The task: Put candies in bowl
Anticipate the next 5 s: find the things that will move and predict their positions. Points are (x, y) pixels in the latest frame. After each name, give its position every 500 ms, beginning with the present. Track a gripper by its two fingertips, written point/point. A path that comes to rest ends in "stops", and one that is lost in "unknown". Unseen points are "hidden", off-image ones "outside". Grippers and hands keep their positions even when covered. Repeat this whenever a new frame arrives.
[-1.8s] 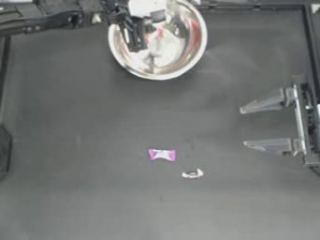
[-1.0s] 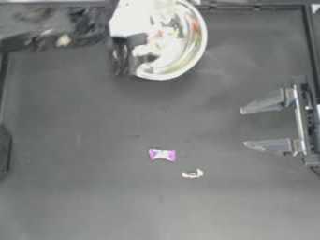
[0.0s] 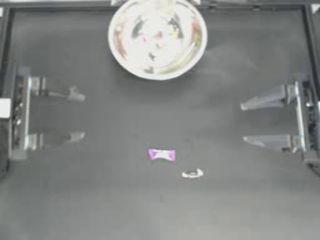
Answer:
brown and white wrapped candy: (193, 174) (193, 174) (193, 174) hidden hidden hidden hidden hidden hidden (174, 71) (165, 32)
left gripper: (85, 98)/(85, 135) (79, 100)/(79, 136) (78, 102)/(78, 137) stops
right gripper: (241, 107)/(243, 139) (221, 116)/(219, 148) (216, 136)/(215, 167) (201, 154)/(201, 183) (190, 162)/(191, 189) (188, 166)/(190, 185) (188, 170)/(189, 180) (189, 168)/(190, 174) (185, 134)/(185, 139) (172, 68)/(172, 73) (164, 29)/(163, 33)

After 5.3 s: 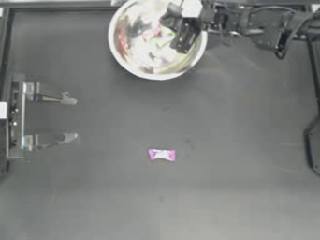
brown and white wrapped candy: (163, 23) (148, 40) (146, 44) stops
left gripper: (77, 102)/(77, 135) (77, 101)/(78, 134) (77, 101)/(78, 134) (80, 100)/(82, 133) (89, 97)/(91, 130) (98, 96)/(101, 128) (132, 108)/(132, 142) (150, 119)/(148, 150) (157, 128)/(153, 156) (164, 136)/(158, 161) (165, 144)/(161, 159)
right gripper: (161, 19)/(160, 23) (164, 18)/(154, 42) (176, 35)/(168, 65) (199, 61)/(193, 94) (215, 81)/(212, 114) (230, 100)/(232, 133) (239, 98)/(240, 132) (242, 98)/(244, 131) stops

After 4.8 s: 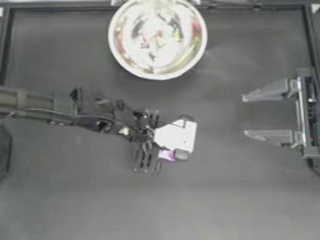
purple and white wrapped candy: (162, 155) (162, 152) (163, 152) (163, 111) (162, 69) (161, 28) (160, 29) (160, 32) stops
left gripper: (166, 141)/(161, 161) (164, 148)/(162, 155) (164, 148)/(162, 155) (163, 107)/(162, 113) (162, 66)/(161, 72) (162, 25)/(160, 30) (161, 18)/(159, 32) (161, 13)/(158, 36) (142, 38)/(150, 71) (112, 70)/(117, 104) (94, 81)/(97, 112)

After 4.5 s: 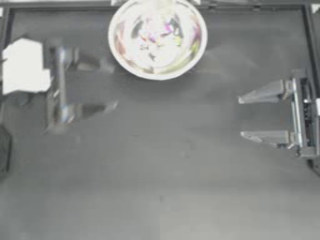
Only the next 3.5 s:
left gripper: (113, 69)/(118, 103) (94, 80)/(98, 111) (76, 92)/(77, 119) (60, 101)/(60, 126) (55, 101)/(55, 127) (50, 102)/(50, 127) (41, 100)/(41, 125) (37, 98)/(37, 123)
right gripper: (238, 100)/(241, 134) (239, 99)/(241, 133) (239, 97)/(241, 132) (240, 96)/(242, 131) (245, 95)/(247, 130) (250, 93)/(252, 128) (259, 92)/(261, 127) (261, 92)/(263, 127)

